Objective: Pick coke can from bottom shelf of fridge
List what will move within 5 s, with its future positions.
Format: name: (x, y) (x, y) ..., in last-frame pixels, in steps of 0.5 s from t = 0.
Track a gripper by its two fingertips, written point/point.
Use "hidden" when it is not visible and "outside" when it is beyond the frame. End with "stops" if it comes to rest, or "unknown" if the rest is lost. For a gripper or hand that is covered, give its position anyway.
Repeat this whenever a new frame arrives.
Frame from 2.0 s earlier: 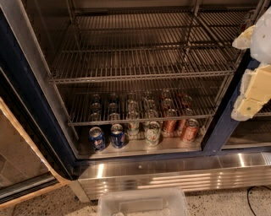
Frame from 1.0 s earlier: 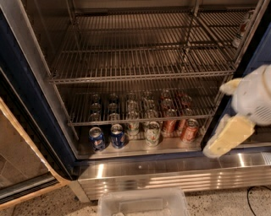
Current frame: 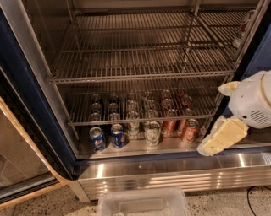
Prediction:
gripper with yellow fingers: (199, 150)/(219, 89) (172, 154)/(202, 102) (152, 149)/(188, 106) (142, 145)/(182, 108) (139, 148)/(181, 114) (138, 150)/(182, 121) (142, 150)/(186, 129) (141, 150)/(185, 129) (141, 153)/(185, 135) (142, 159)/(185, 144) (142, 161)/(183, 148)

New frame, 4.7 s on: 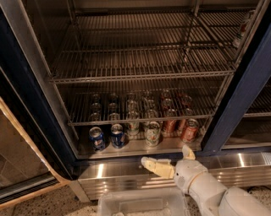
gripper with yellow fingers: (142, 160)/(185, 146) (142, 161)/(183, 149) (138, 162)/(181, 149) (138, 160)/(183, 149) (144, 157)/(190, 150) (145, 156)/(190, 150) (148, 155)/(191, 152) (150, 154)/(194, 154) (151, 153)/(195, 154) (154, 152)/(198, 153) (157, 150)/(202, 153)

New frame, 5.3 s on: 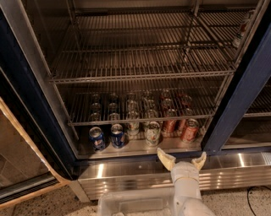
gripper with yellow fingers: (159, 149)/(205, 153) (160, 150)/(206, 153) (160, 151)/(206, 152) (159, 151)/(205, 151) (159, 151)/(203, 150) (161, 150)/(200, 148) (168, 146)/(194, 146) (168, 145)/(198, 146) (169, 142)/(199, 143) (170, 139)/(200, 140) (172, 137)/(199, 138)

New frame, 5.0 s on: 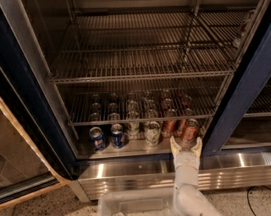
red coke can: (190, 130) (190, 130) (190, 130) (190, 130) (188, 130) (188, 129) (188, 129) (187, 129) (187, 129) (188, 134) (192, 139)
gripper with yellow fingers: (172, 137)/(199, 138) (175, 133)/(201, 133) (178, 131)/(200, 132) (178, 130)/(200, 130) (175, 125)/(198, 125) (176, 125)/(198, 125) (176, 124)/(198, 124) (178, 124)/(196, 124) (178, 124)/(196, 124) (179, 129)/(197, 129) (182, 134)/(202, 135)

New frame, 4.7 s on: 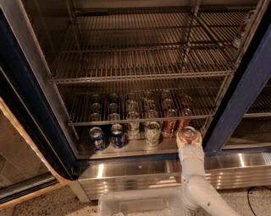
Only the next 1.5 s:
red coke can: (188, 135) (194, 141) (200, 147) (204, 151)
gripper with yellow fingers: (179, 130)/(198, 131) (184, 136)/(204, 137) (189, 141)/(211, 144) (192, 144)/(215, 148)

